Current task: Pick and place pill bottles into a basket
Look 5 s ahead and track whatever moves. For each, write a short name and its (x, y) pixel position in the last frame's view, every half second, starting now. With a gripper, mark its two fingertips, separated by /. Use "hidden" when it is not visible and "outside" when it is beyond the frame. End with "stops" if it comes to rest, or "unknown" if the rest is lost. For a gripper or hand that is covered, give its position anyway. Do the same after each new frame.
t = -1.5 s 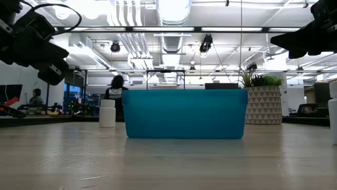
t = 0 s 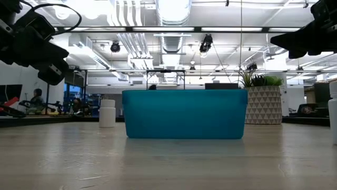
robot's left gripper: (63, 59)/(63, 59) (63, 59)/(63, 59) (63, 59)/(63, 59) (63, 59)/(63, 59) (72, 45)/(72, 45) (84, 51)/(84, 51) (86, 22)/(86, 22) outside outside outside outside
robot's right gripper: (271, 40)/(271, 40) (271, 40)/(271, 40) (271, 40)/(271, 40) (271, 40)/(271, 40) (271, 38)/(271, 38) (269, 40)/(269, 40) outside outside outside outside outside

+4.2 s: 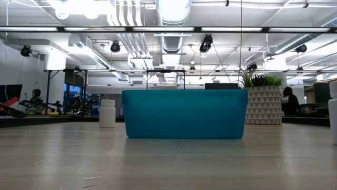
robot's right gripper: outside outside outside (210, 21)/(210, 21) (212, 44)/(212, 44) (219, 69)/(219, 68) (218, 71)/(218, 70) (214, 91)/(214, 89) (208, 86)/(208, 84) (206, 86)/(204, 84) (204, 90)/(202, 88)

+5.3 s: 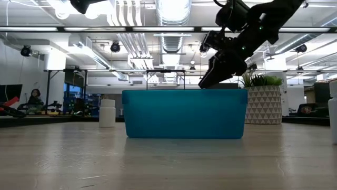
robot's right gripper: (199, 86)/(198, 85) (201, 91)/(199, 90) (192, 102)/(191, 100) (192, 96)/(191, 95) (192, 98)/(191, 97) (193, 98)/(192, 97) (196, 102)/(195, 102) (200, 107)/(199, 106) (200, 107)/(199, 106) (200, 107)/(200, 107) (195, 102)/(196, 102)

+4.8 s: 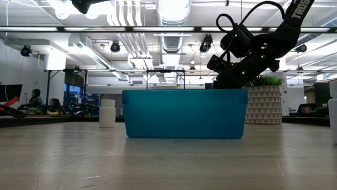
white pill bottle: hidden (193, 93) (195, 66) (196, 49) (201, 60) (207, 77) (210, 95) hidden hidden hidden hidden
robot's right gripper: (198, 106)/(199, 106) (193, 96)/(194, 97) (193, 52)/(193, 55) (195, 42)/(194, 46) (202, 43)/(200, 48) (203, 65)/(200, 69) (209, 80)/(206, 84) (202, 93)/(199, 95) (205, 100)/(203, 101) (207, 101)/(204, 102) (208, 101)/(205, 102)

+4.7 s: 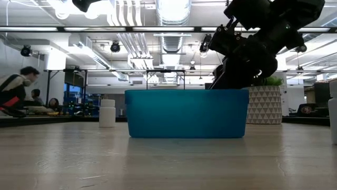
robot's right gripper: (205, 99)/(202, 100) (208, 101)/(205, 102) (209, 101)/(205, 102) (208, 98)/(204, 100) (209, 79)/(205, 83) (227, 41)/(217, 53) (259, 28)/(241, 44) (298, 9)/(268, 29) (333, 23)/(296, 42) outside/(321, 54) outside/(322, 56)

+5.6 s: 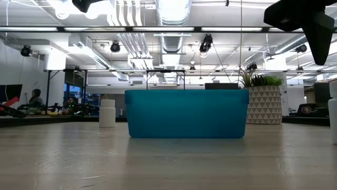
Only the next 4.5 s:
white pill bottle: (335, 112) (335, 112) (335, 112) (335, 113) (336, 113) (336, 113) (335, 105) (324, 65) (289, 42) (251, 42)
robot's right gripper: outside/(324, 65) outside/(323, 71) outside/(325, 81) outside/(328, 91) outside/(331, 103) outside/(333, 107) outside/(335, 105) outside/(307, 59) (288, 21)/(265, 29) (253, 31)/(237, 36)

